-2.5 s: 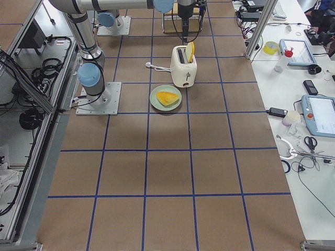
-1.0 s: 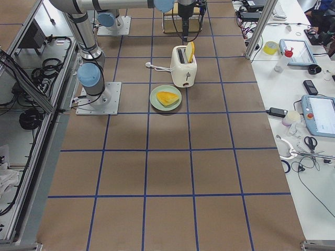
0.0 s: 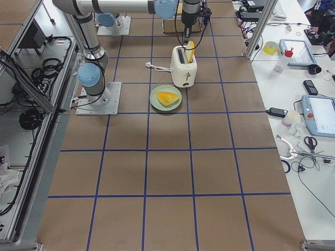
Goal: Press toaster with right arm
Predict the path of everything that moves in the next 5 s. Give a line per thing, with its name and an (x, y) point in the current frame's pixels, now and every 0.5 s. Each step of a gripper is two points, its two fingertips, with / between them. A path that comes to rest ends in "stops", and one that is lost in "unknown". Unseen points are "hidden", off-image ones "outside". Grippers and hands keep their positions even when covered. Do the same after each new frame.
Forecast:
black robot gripper: (186, 44)/(187, 44) (188, 58)/(190, 58) (189, 68)/(190, 68) (188, 75)/(189, 75) (187, 79)/(189, 79) stops

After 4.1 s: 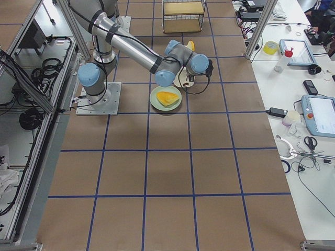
black robot gripper: (187, 78)/(189, 78) (187, 79)/(189, 79) (187, 79)/(189, 79) (187, 79)/(188, 79) (186, 82)/(188, 82) (186, 84)/(188, 84) (186, 83)/(188, 83) (186, 77)/(188, 77) (187, 68)/(188, 68) (185, 55)/(187, 55) (184, 42)/(185, 42)

